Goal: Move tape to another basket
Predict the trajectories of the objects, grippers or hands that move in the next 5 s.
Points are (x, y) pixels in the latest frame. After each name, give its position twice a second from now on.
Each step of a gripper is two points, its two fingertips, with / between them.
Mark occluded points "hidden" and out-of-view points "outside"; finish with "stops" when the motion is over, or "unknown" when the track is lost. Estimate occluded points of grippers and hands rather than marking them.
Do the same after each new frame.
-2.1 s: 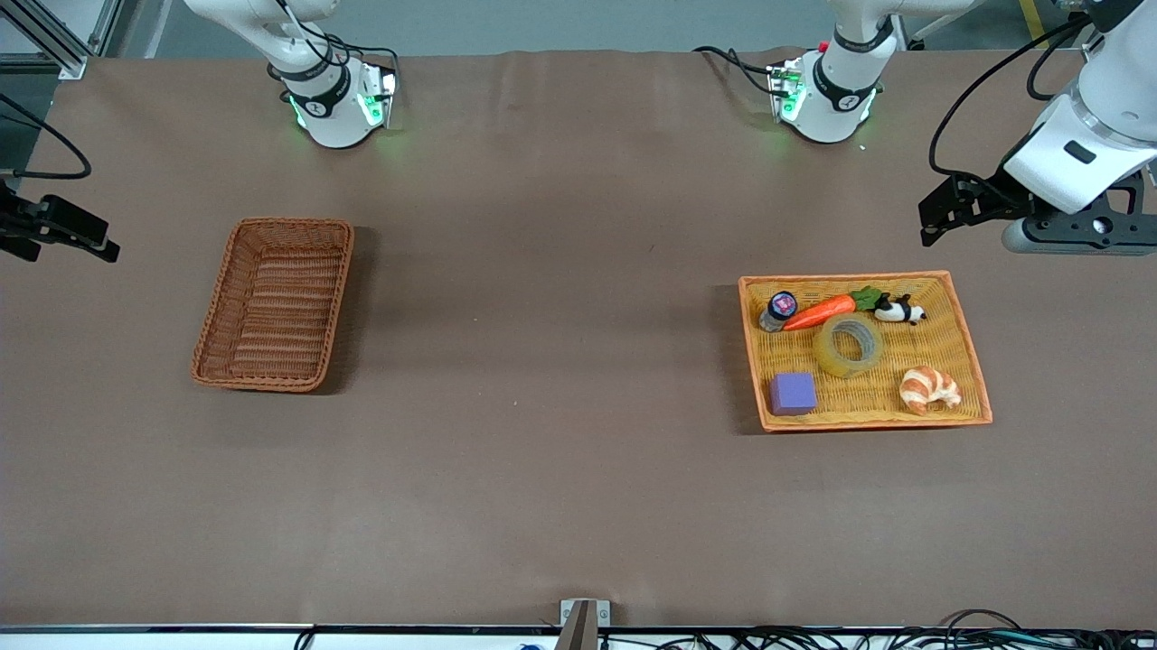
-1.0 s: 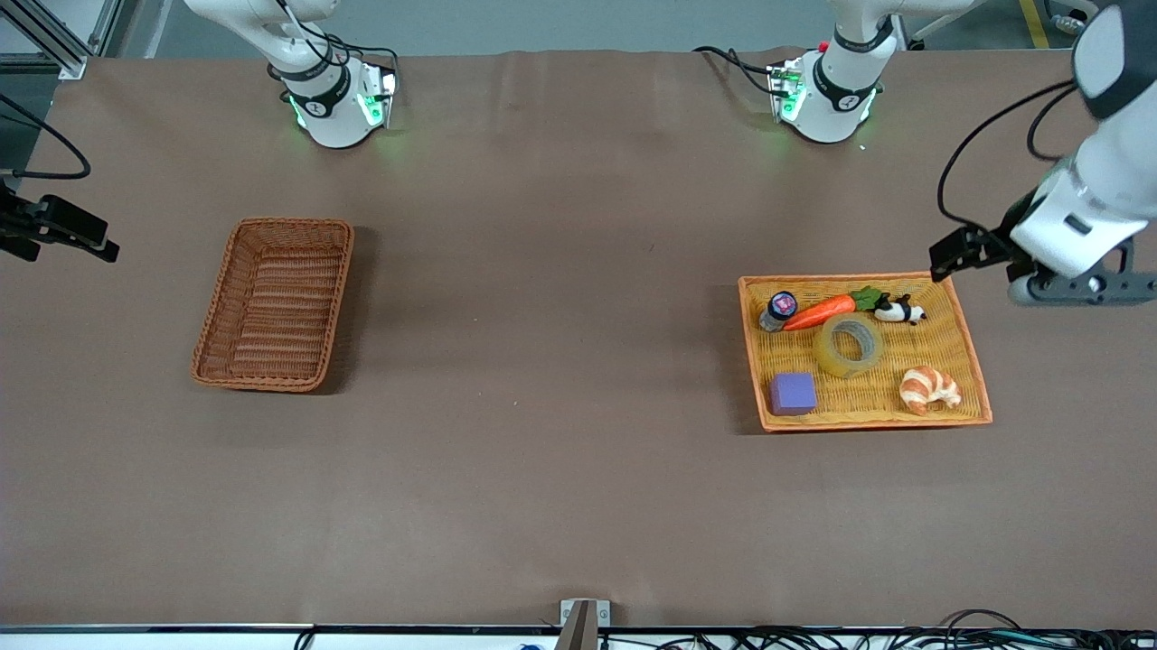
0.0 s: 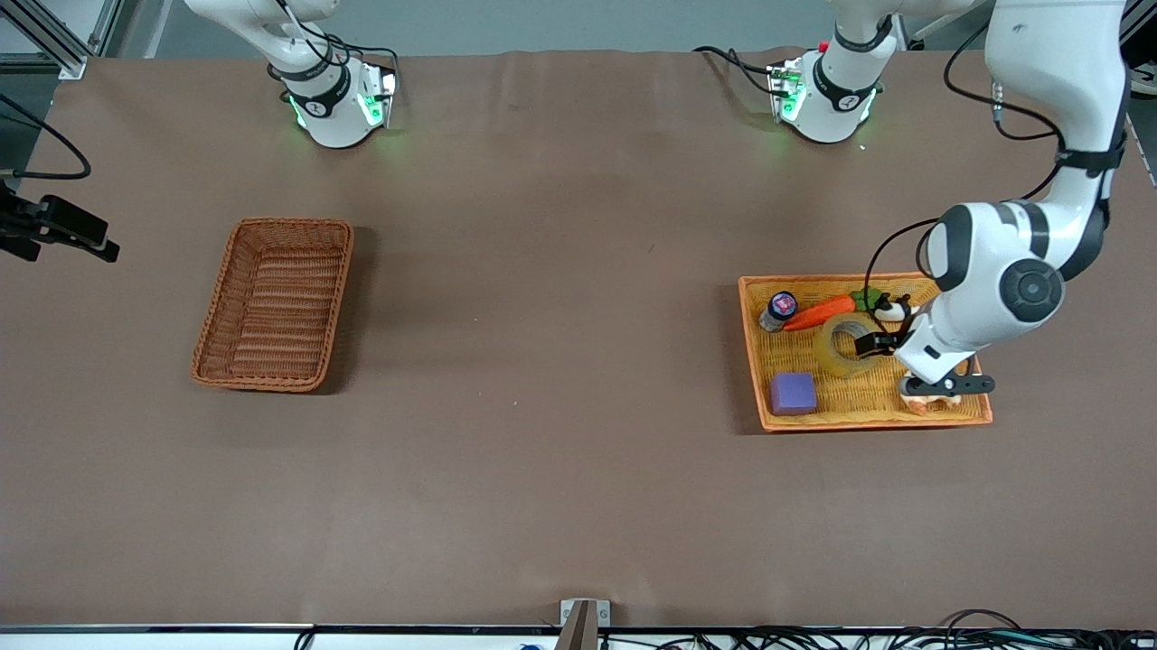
yellowish tape roll: (848, 345) (856, 346) (865, 348) (870, 338) (718, 330) (592, 325) (527, 330) (507, 348) stops
robot's left gripper: (868, 352)/(919, 349) (858, 348)/(898, 348) (883, 353)/(894, 353) (894, 339)/(907, 339) (738, 328)/(750, 326) (596, 315)/(607, 313) (536, 323)/(547, 323) (516, 342)/(554, 341) (624, 353)/(683, 345) (767, 359)/(832, 349) (836, 324)/(906, 313)
robot's right gripper: (40, 254)/(113, 255) (41, 254)/(114, 255) (41, 254)/(114, 255) (40, 254)/(113, 255) (40, 254)/(113, 255) (40, 254)/(113, 255) (40, 254)/(113, 255) (41, 254)/(113, 255) (167, 297)/(234, 295) (397, 347)/(453, 346) (469, 341)/(517, 336)

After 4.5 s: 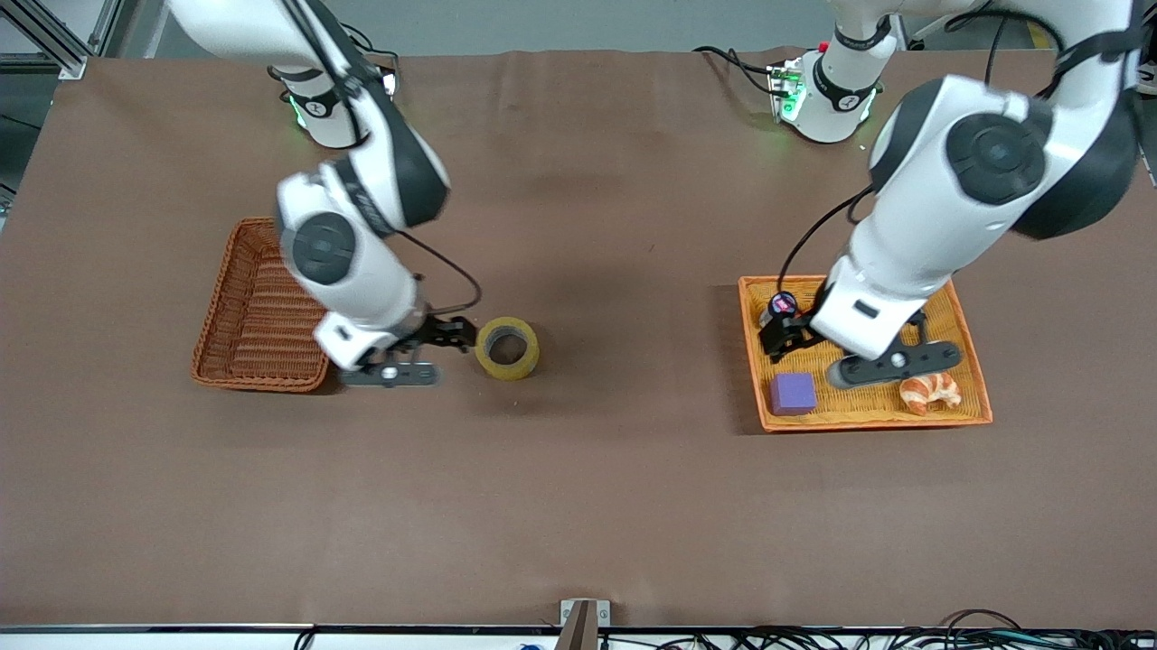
yellowish tape roll: (508, 348) (508, 348) (508, 348) (500, 349) (466, 351) (394, 341) (277, 311) (278, 302) (283, 302) stops
robot's left gripper: (773, 357)/(839, 346) (842, 321)/(912, 310) (896, 288)/(966, 282) (913, 264)/(985, 262) (940, 254)/(1013, 253) (951, 252)/(1026, 253) (942, 254)/(1017, 256) (941, 245)/(1015, 248) (940, 245)/(1014, 248) (943, 247)/(1018, 250) (948, 252)/(1023, 254)
robot's right gripper: (406, 347)/(462, 346) (470, 340)/(518, 335) (461, 346)/(507, 341) (473, 347)/(502, 344) (476, 349)/(487, 349) (346, 346)/(359, 346) (242, 319)/(253, 317) (253, 309)/(264, 307) (257, 310)/(268, 308) (247, 318)/(270, 314) (170, 325)/(225, 326)

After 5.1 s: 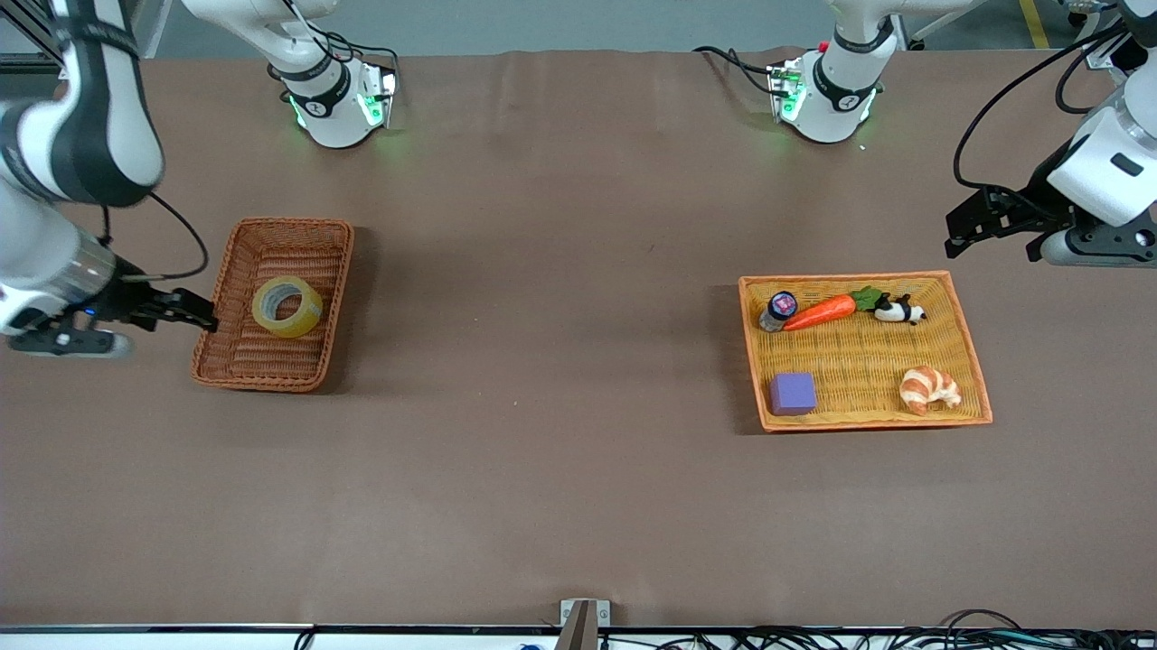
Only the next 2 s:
robot's right gripper: (155, 325)/(212, 326) (58, 264)/(126, 267) (27, 206)/(99, 213) (11, 207)/(85, 212) (13, 209)/(87, 214)

